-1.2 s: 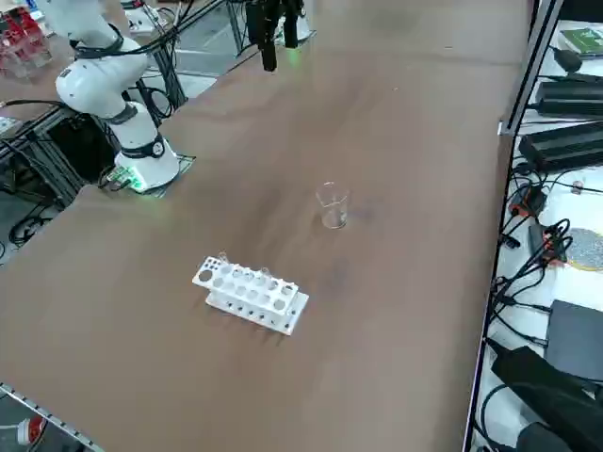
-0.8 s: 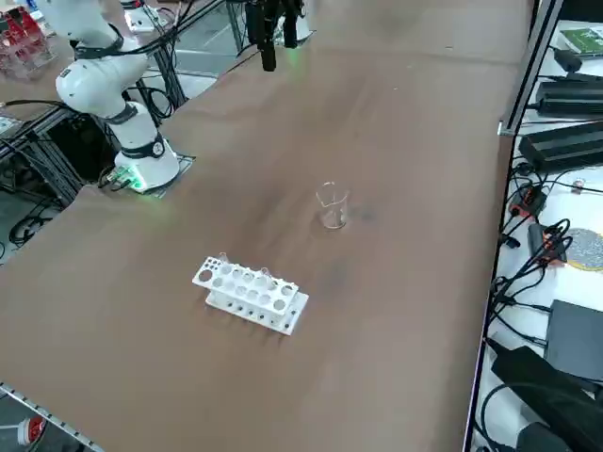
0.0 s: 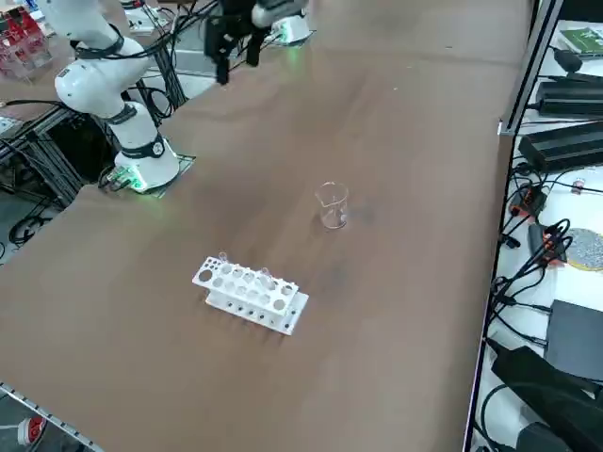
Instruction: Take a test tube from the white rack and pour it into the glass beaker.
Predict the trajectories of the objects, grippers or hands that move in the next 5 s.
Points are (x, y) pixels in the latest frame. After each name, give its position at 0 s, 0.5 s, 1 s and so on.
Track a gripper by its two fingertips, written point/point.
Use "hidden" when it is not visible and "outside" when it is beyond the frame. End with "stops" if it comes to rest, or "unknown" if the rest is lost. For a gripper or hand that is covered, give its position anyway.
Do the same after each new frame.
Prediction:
gripper: (221, 83)/(252, 66) (211, 137)/(252, 138) (213, 178)/(255, 192) (212, 214)/(252, 230) (215, 241)/(252, 255) (208, 244)/(242, 259) (214, 250)/(247, 264) (209, 256)/(240, 269) (209, 259)/(237, 271) (212, 266)/(233, 274) (214, 270)/(229, 276)

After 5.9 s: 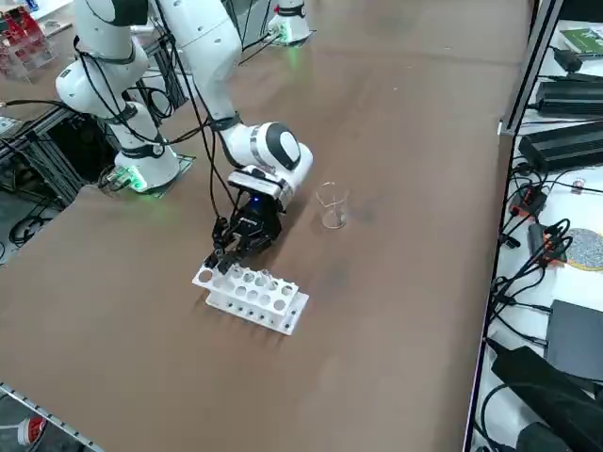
clear glass test tube: (224, 271) (222, 252) (219, 233) (237, 196) (276, 142) (299, 133) (317, 139) (335, 145) (335, 151) (335, 157) (334, 161)
gripper: (211, 267)/(218, 270) (208, 257)/(215, 260) (204, 234)/(211, 237) (219, 180)/(226, 184) (266, 132)/(273, 135) (297, 141)/(303, 145) (323, 140)/(330, 143) (330, 153)/(336, 155) (330, 167)/(336, 169) (329, 173)/(335, 175) (328, 168)/(334, 170)

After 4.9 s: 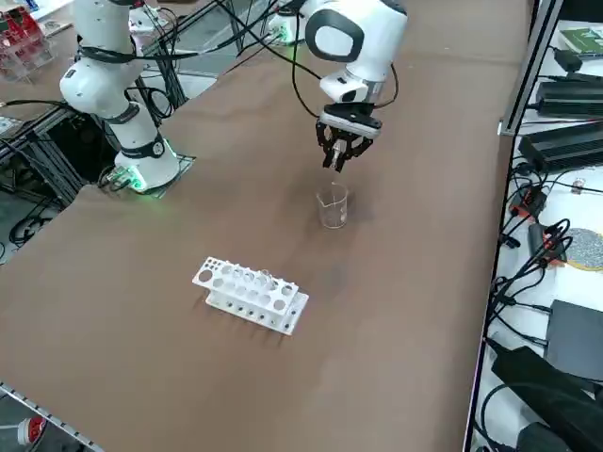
clear glass test tube: (334, 161) (334, 163) (334, 164) (334, 164) (334, 163) (334, 162) (334, 162) (333, 163) (332, 164) (291, 183) (251, 201)
gripper: (329, 168)/(335, 170) (329, 168)/(335, 170) (329, 171)/(336, 173) (328, 173)/(335, 174) (329, 174)/(335, 175) (329, 173)/(336, 175) (329, 172)/(336, 174) (328, 174)/(335, 175) (326, 174)/(333, 175) (290, 182)/(297, 184) (240, 202)/(248, 207)

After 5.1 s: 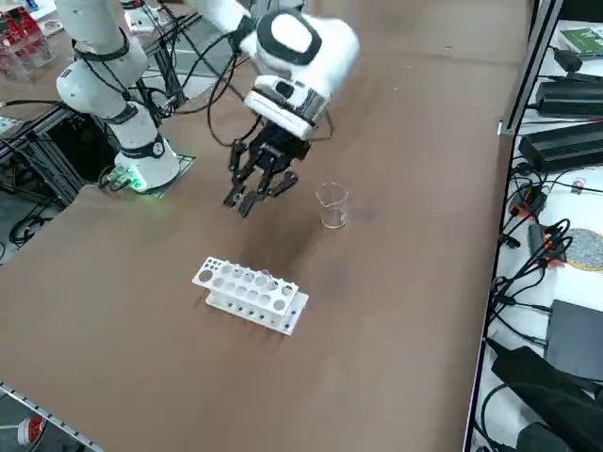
clear glass test tube: (241, 206) (222, 223) (214, 237) (216, 245) (214, 247) (213, 249) (216, 250) (218, 253) (220, 259) (223, 265) (224, 268)
gripper: (229, 209)/(237, 214) (198, 221)/(205, 226) (195, 229)/(201, 232) (198, 240)/(204, 243) (193, 239)/(199, 243) (194, 237)/(200, 241) (197, 240)/(203, 243) (202, 245)/(209, 248) (205, 254)/(211, 258) (209, 260)/(215, 263) (211, 264)/(217, 267)

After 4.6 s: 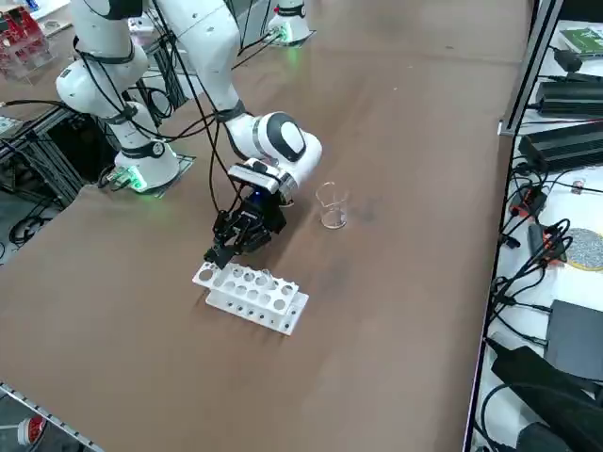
gripper: (210, 262)/(216, 265) (212, 264)/(218, 268) (212, 265)/(224, 271) (209, 252)/(240, 268) (212, 216)/(244, 236) (227, 170)/(264, 194) (249, 194)/(288, 214) (257, 242)/(296, 259) (254, 269)/(292, 285) (245, 272)/(281, 288) (241, 272)/(275, 287)

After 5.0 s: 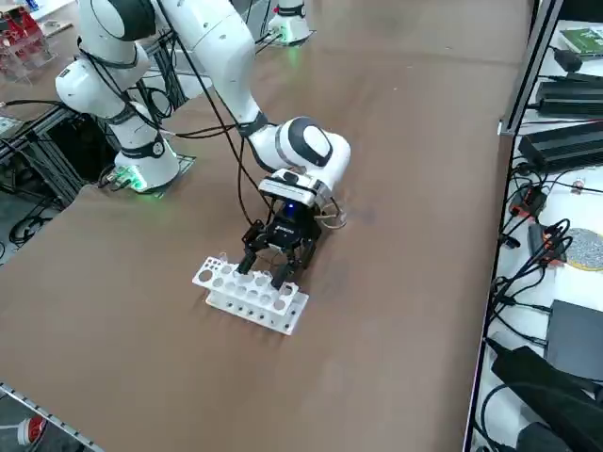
clear glass test tube: (267, 286) (267, 286) (267, 286) (267, 287) (267, 287) (264, 281) (260, 264) (256, 237) (265, 200) (288, 152) (311, 144)
gripper: (241, 272)/(275, 287) (243, 276)/(275, 289) (247, 282)/(268, 291) (256, 288)/(265, 291) (257, 288)/(265, 290) (254, 281)/(262, 285) (251, 264)/(259, 267) (242, 239)/(251, 243) (248, 178)/(257, 182) (277, 146)/(284, 150) (308, 150)/(315, 154)

